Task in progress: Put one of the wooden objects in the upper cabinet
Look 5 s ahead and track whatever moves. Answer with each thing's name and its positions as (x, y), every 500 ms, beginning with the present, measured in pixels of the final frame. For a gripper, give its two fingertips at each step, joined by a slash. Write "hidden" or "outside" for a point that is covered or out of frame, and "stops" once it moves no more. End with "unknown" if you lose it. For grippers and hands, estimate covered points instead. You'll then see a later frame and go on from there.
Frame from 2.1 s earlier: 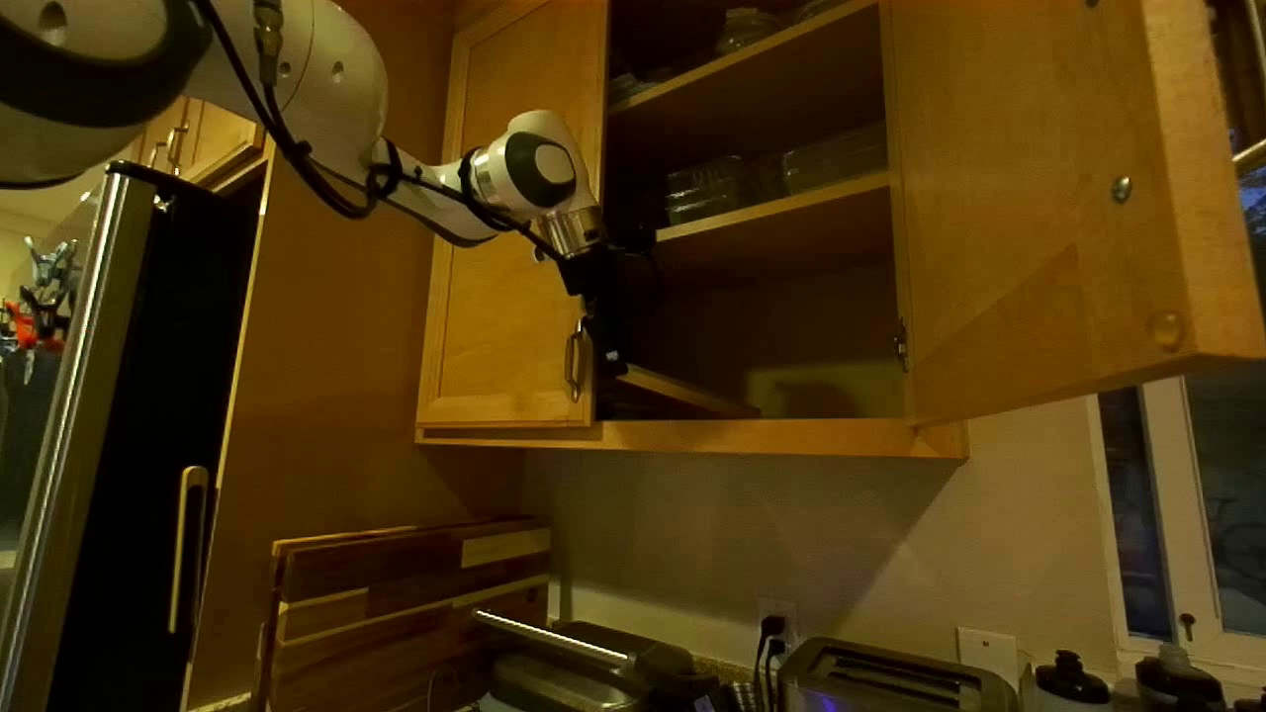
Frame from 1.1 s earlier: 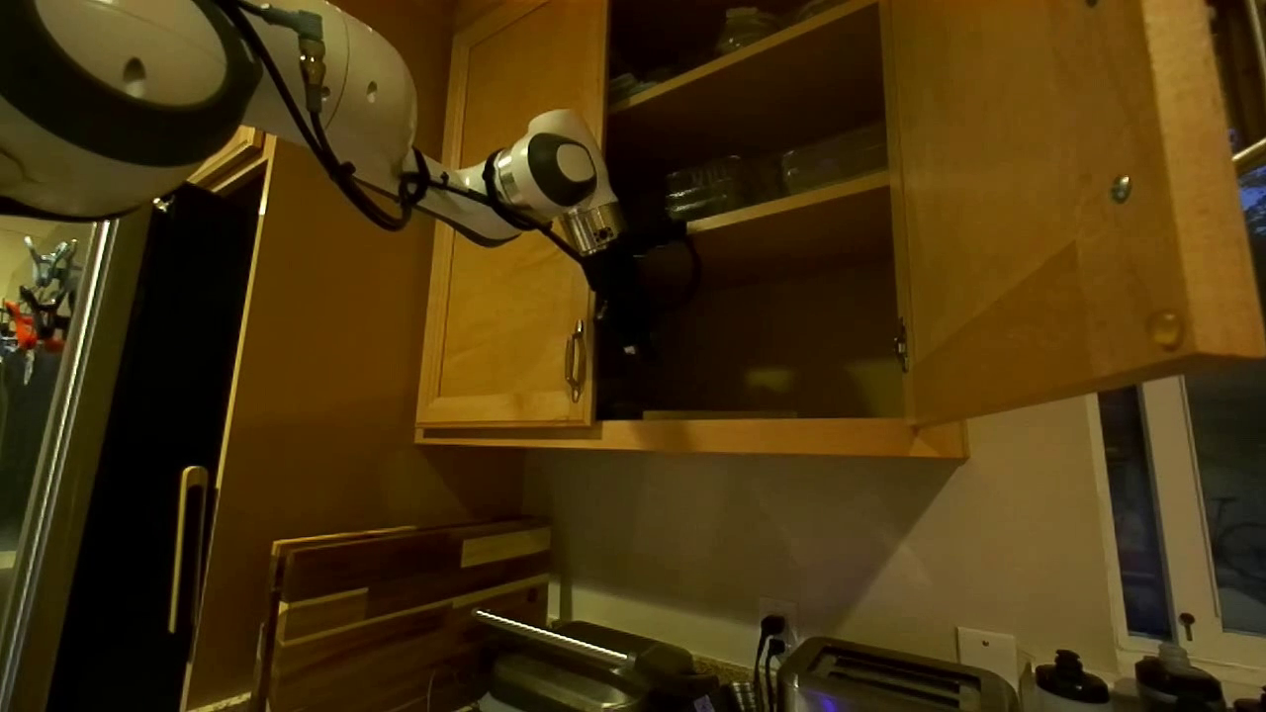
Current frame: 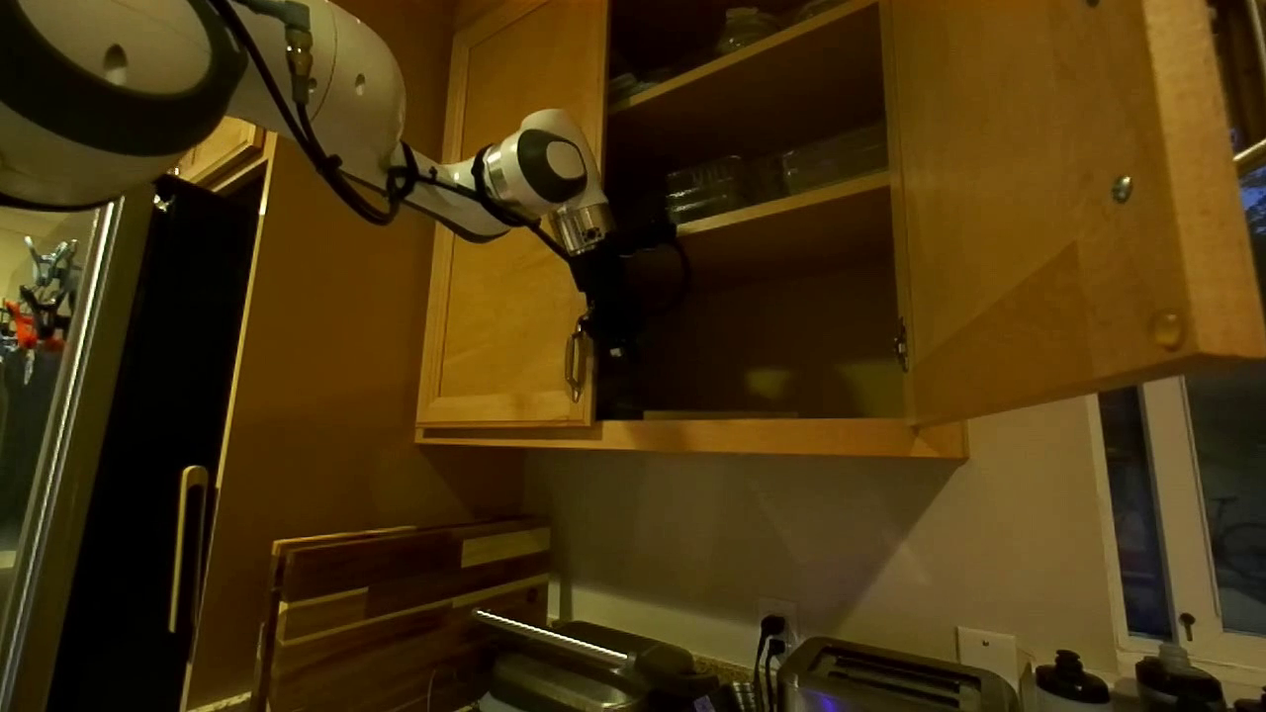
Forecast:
gripper: (634, 366)/(628, 370) (601, 360)/(568, 368) (518, 403)/(451, 398) (461, 445)/(390, 433) (457, 445)/(385, 433) (452, 470)/(381, 454) (448, 493)/(378, 475) (481, 485)/(398, 482) (486, 470)/(401, 472) (491, 469)/(408, 472) (539, 454)/(467, 466)

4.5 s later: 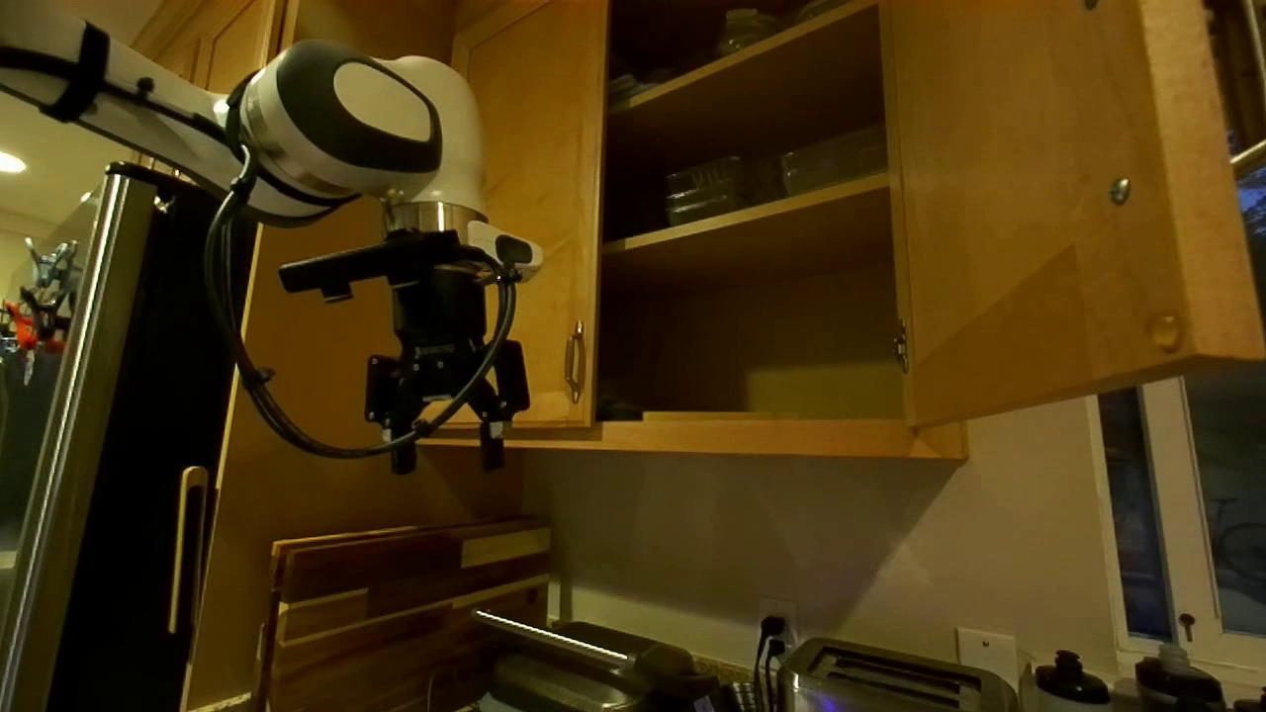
wooden cabinet door: (1062, 194) (1062, 194) (1062, 194) (1062, 194) (1062, 194) (1062, 194) (1062, 194) (1060, 194) (1058, 194) (1009, 194) (870, 199)
gripper: (493, 468)/(410, 471) (542, 452)/(471, 465) (618, 395)/(533, 448) (655, 406)/(555, 462) (670, 404)/(568, 460) (844, 359)/(695, 428) (1158, 160)/(882, 349) outside/(998, 400) outside/(1039, 379) (1201, 253)/(946, 393) (938, 252)/(774, 381)

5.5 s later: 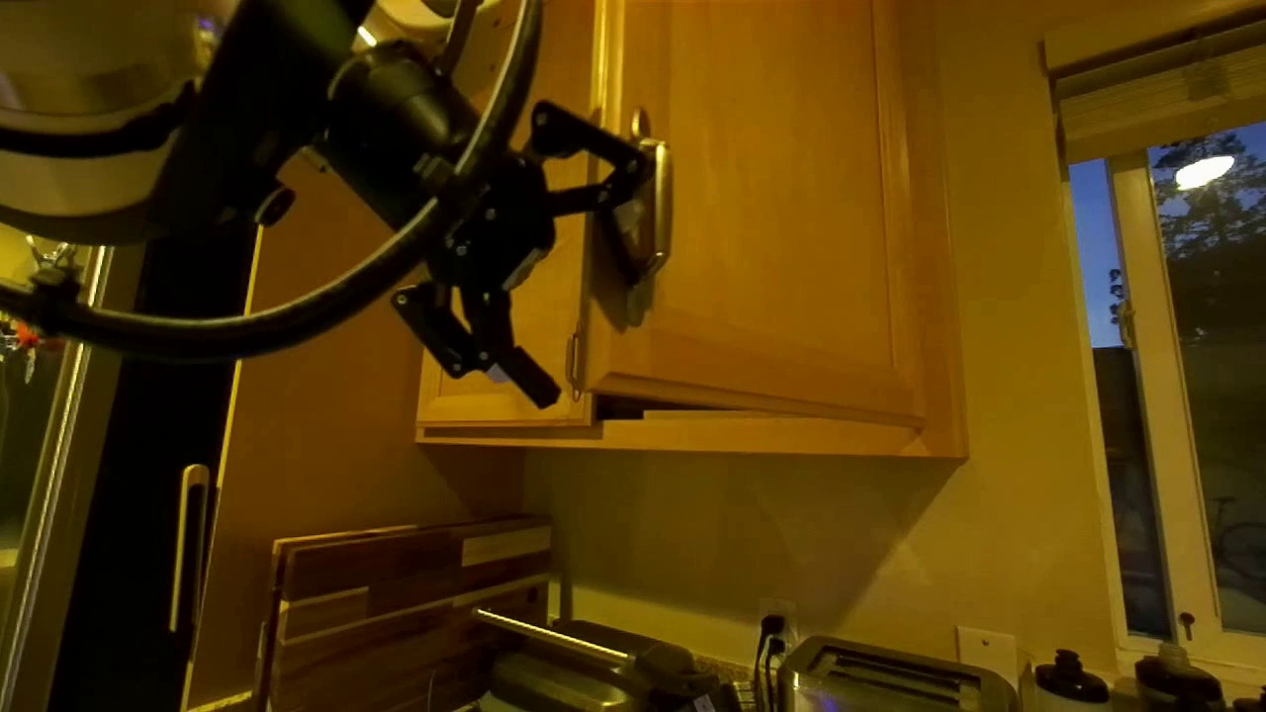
wooden cabinet door: (756, 206) (714, 210) (718, 212) (725, 213) (733, 213) (737, 214) (741, 214) (746, 214) (752, 215) stops
gripper: (667, 296)/(563, 396) (528, 336)/(444, 404) (452, 325)/(375, 383) (476, 329)/(394, 387) (513, 327)/(430, 386) (513, 328)/(429, 385) (534, 311)/(461, 355) (586, 312)/(531, 339) (595, 315)/(572, 326) (588, 311)/(588, 312) (589, 313)/(588, 314)

